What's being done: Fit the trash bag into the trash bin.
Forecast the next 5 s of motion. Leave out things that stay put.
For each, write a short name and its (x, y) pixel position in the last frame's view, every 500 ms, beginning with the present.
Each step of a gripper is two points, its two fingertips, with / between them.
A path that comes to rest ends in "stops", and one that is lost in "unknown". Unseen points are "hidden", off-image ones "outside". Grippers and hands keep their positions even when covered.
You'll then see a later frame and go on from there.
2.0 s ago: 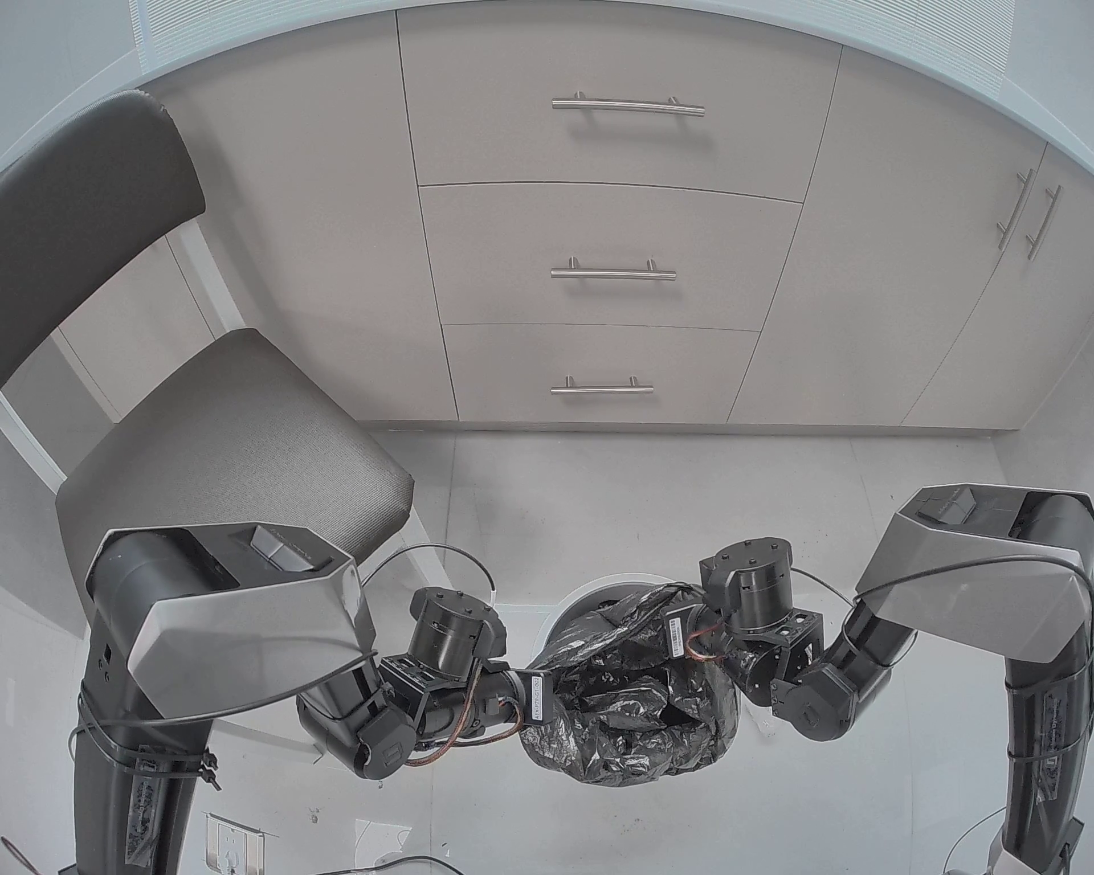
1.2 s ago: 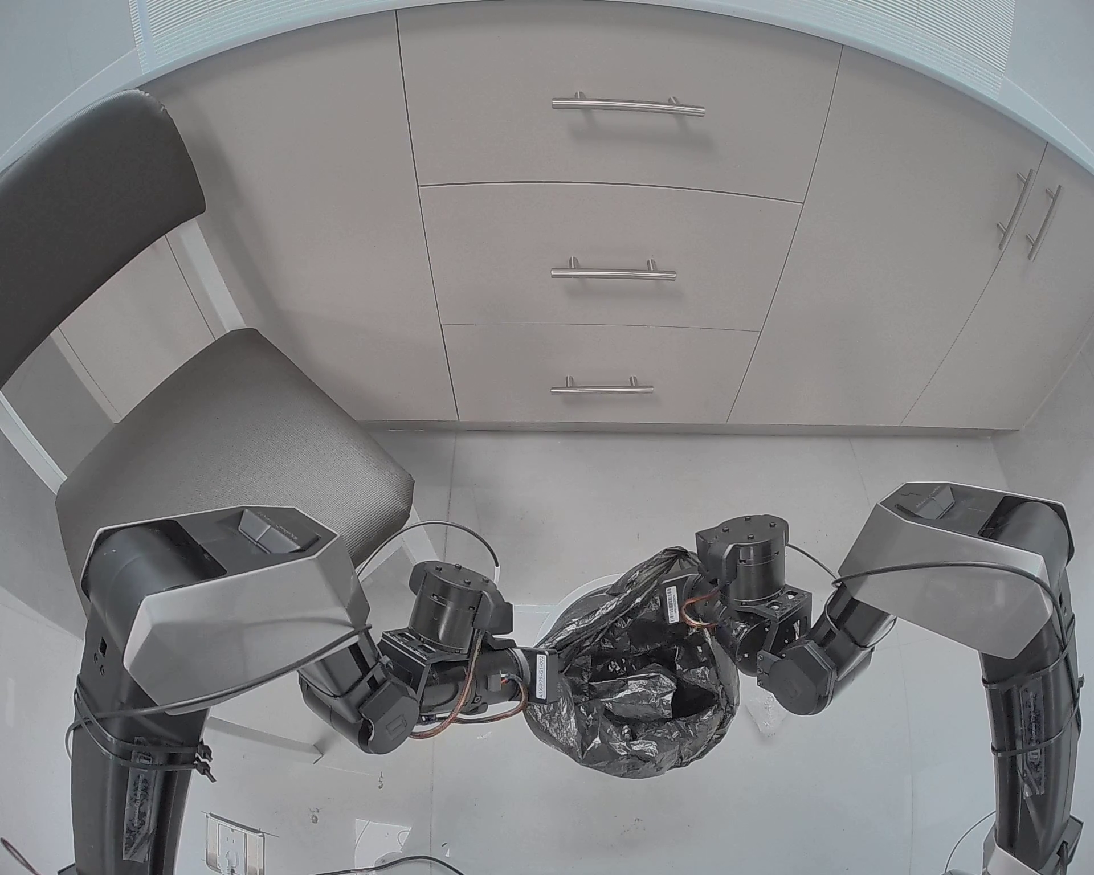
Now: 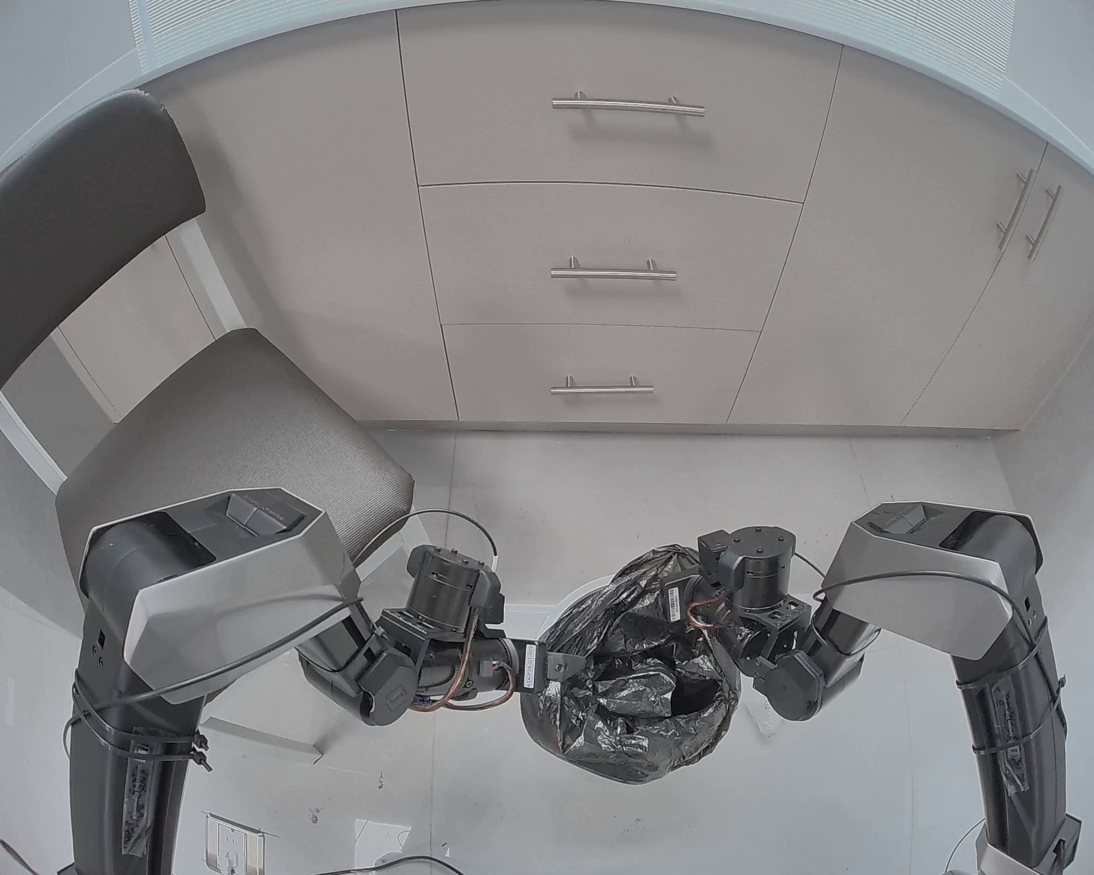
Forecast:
robot's left gripper: (509, 652)/(582, 660) (496, 633)/(570, 629) (496, 615)/(569, 607) (517, 623)/(594, 615) (538, 625)/(614, 621) (500, 607)/(573, 602) (493, 607)/(566, 601) stops
robot's right gripper: (685, 552)/(688, 552) (681, 552)/(684, 551) (673, 551)/(677, 550) (675, 546)/(678, 545) (674, 546)/(677, 546) (674, 546)/(678, 545) (675, 549)/(678, 548) (666, 553)/(698, 546) (646, 551)/(721, 536) (668, 551)/(739, 539) (673, 561)/(743, 549)

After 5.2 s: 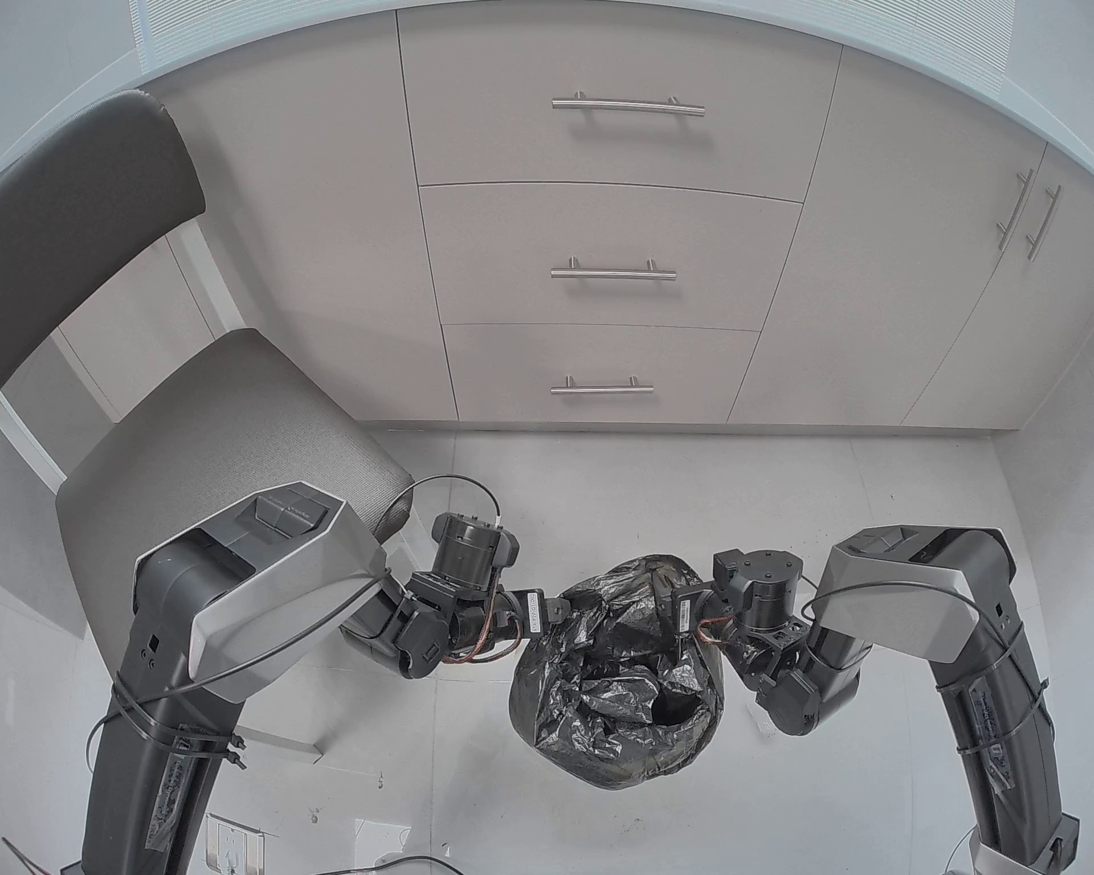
robot's left gripper: (492, 610)/(565, 604) (492, 610)/(565, 604) (492, 610)/(565, 604) (492, 610)/(565, 604) (492, 610)/(565, 605) (492, 611)/(565, 606) (491, 612)/(564, 607) (491, 612)/(564, 607) (491, 612)/(564, 607) (499, 600)/(574, 592) (484, 587)/(557, 577)
robot's right gripper: (660, 574)/(732, 558) (655, 563)/(729, 545) (649, 583)/(721, 555) (665, 569)/(735, 540) (672, 569)/(741, 543) (677, 568)/(745, 544) (689, 579)/(754, 557) (695, 585)/(759, 566) (695, 574)/(761, 554) (679, 574)/(748, 550) (676, 572)/(745, 547)

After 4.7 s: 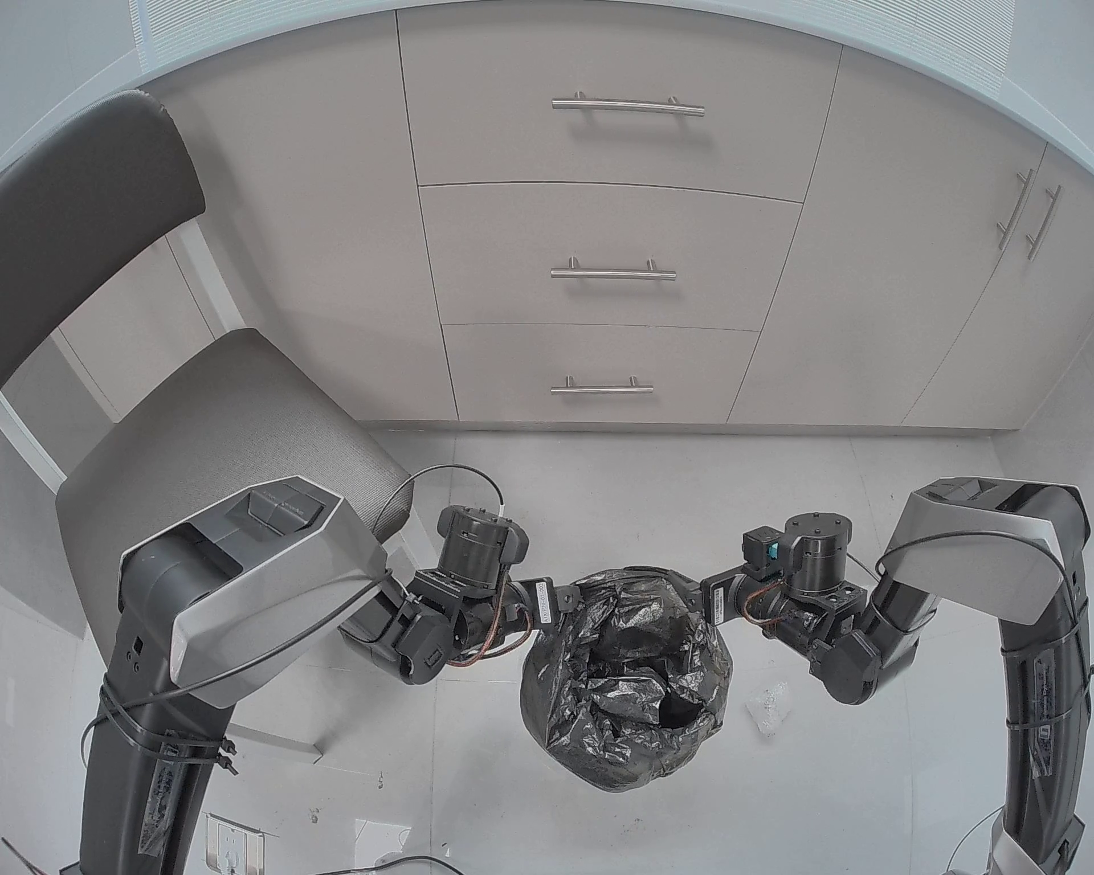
black trash bag: (626, 677) (627, 681) (629, 685) (635, 688) (638, 690) (639, 690) (639, 682) (639, 669) (647, 656) (661, 643) (663, 643)
round white trash bin: (622, 666) (625, 672) (628, 677) (635, 683) (637, 685) (638, 685) (638, 678) (639, 666) (646, 655) (656, 643) (658, 641)
robot's left gripper: (499, 598)/(574, 589) (478, 589)/(550, 582) (472, 612)/(545, 617) (477, 615)/(550, 618) (488, 618)/(564, 622) (491, 606)/(566, 600) (499, 601)/(577, 595) (498, 601)/(576, 595) (498, 604)/(575, 598) (511, 618)/(590, 615) (539, 637)/(624, 639)
robot's right gripper: (677, 573)/(746, 548) (675, 573)/(744, 548) (674, 575)/(743, 550) (659, 612)/(726, 577) (655, 640)/(719, 602) (659, 643)/(722, 607) (672, 630)/(736, 598) (696, 614)/(761, 581) (709, 598)/(776, 566) (722, 581)/(791, 552) (707, 588)/(775, 554)

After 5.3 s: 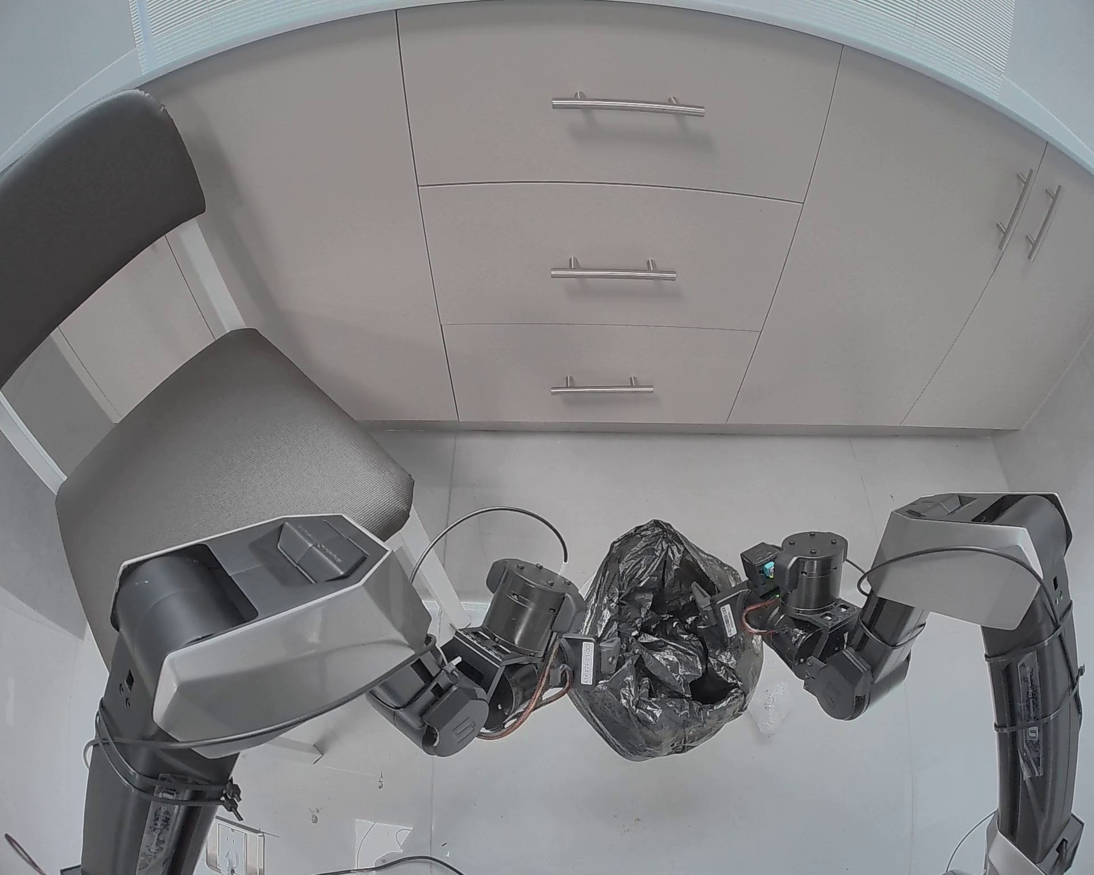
robot's left gripper: (531, 635)/(615, 641) (513, 638)/(592, 654) (494, 658)/(571, 674) (512, 624)/(591, 630) (505, 616)/(586, 620) (497, 613)/(578, 613) (495, 597)/(576, 592) (479, 583)/(558, 575) (477, 587)/(556, 579) (475, 597)/(553, 591) (484, 611)/(560, 606)

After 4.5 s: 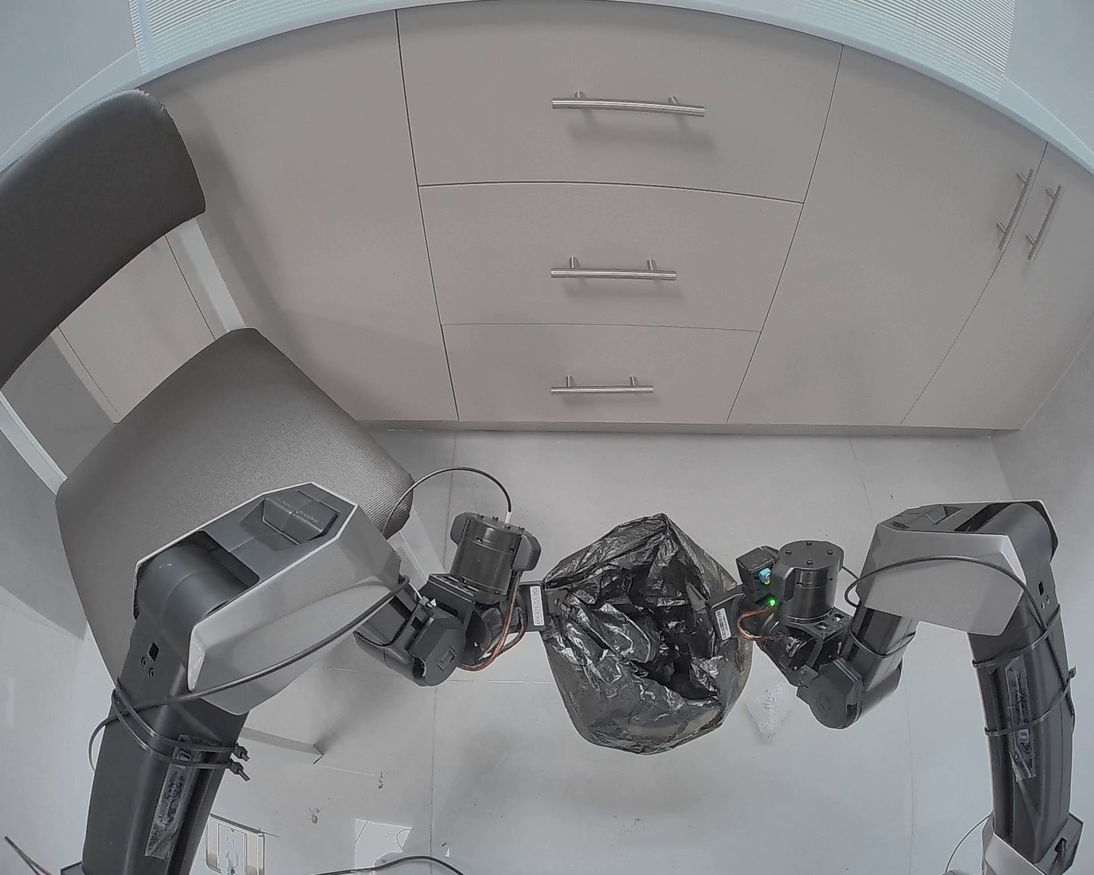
robot's left gripper: (475, 597)/(553, 591) (484, 611)/(560, 606) (485, 603)/(563, 596) (497, 592)/(578, 582) (489, 597)/(568, 589) (500, 619)/(580, 613) (513, 616)/(595, 610) (484, 592)/(561, 582) (480, 604)/(556, 595) (482, 614)/(557, 611) (486, 628)/(560, 631)

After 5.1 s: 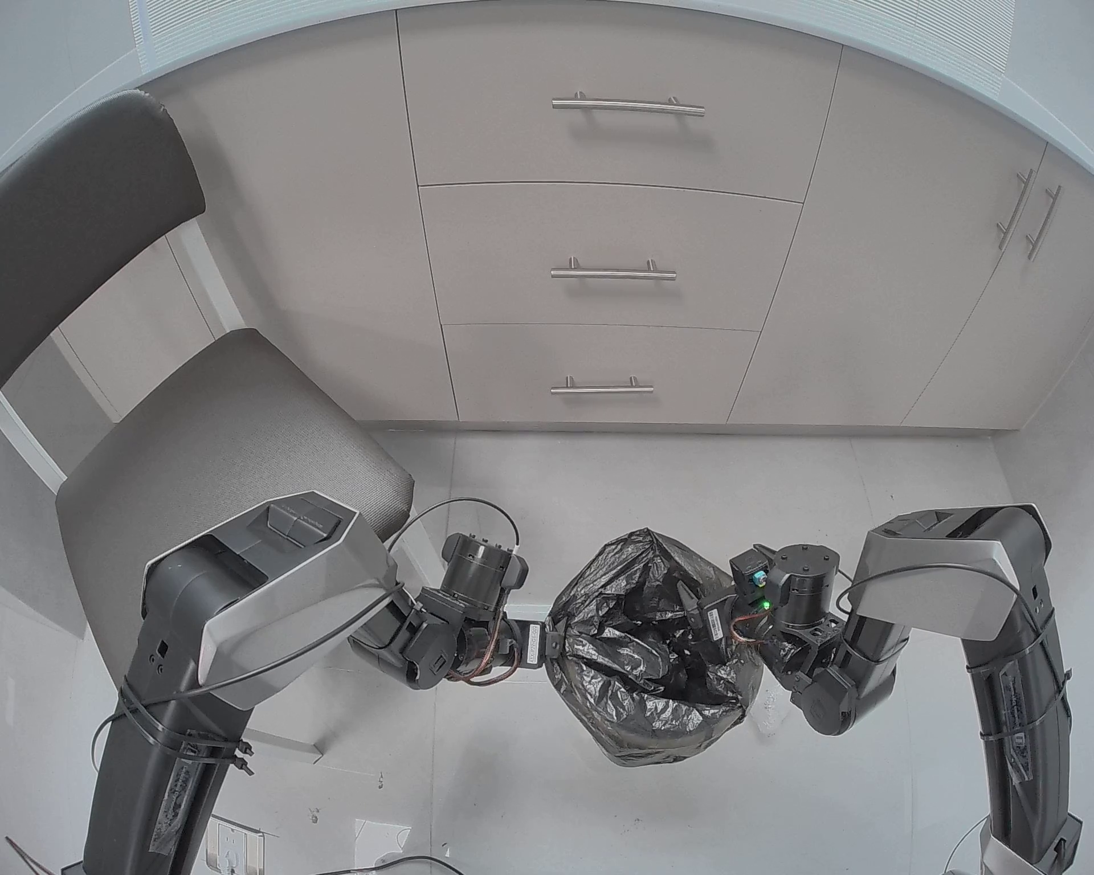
robot's left gripper: (486, 633)/(560, 640) (486, 647)/(560, 658) (487, 647)/(561, 658) (486, 648)/(560, 659) (487, 645)/(561, 655) (500, 625)/(576, 635) (476, 612)/(561, 612) (287, 571)/(375, 561) (88, 618)/(160, 604) (23, 719)/(77, 709) (31, 748)/(89, 748)
robot's right gripper: (687, 583)/(757, 549) (680, 575)/(752, 542) (675, 564)/(747, 532) (693, 559)/(762, 532) (688, 574)/(757, 543) (688, 548)/(761, 521) (745, 489)/(813, 481) (759, 476)/(823, 472) (760, 523)/(817, 509) (760, 635)/(813, 615) (745, 654)/(797, 632)

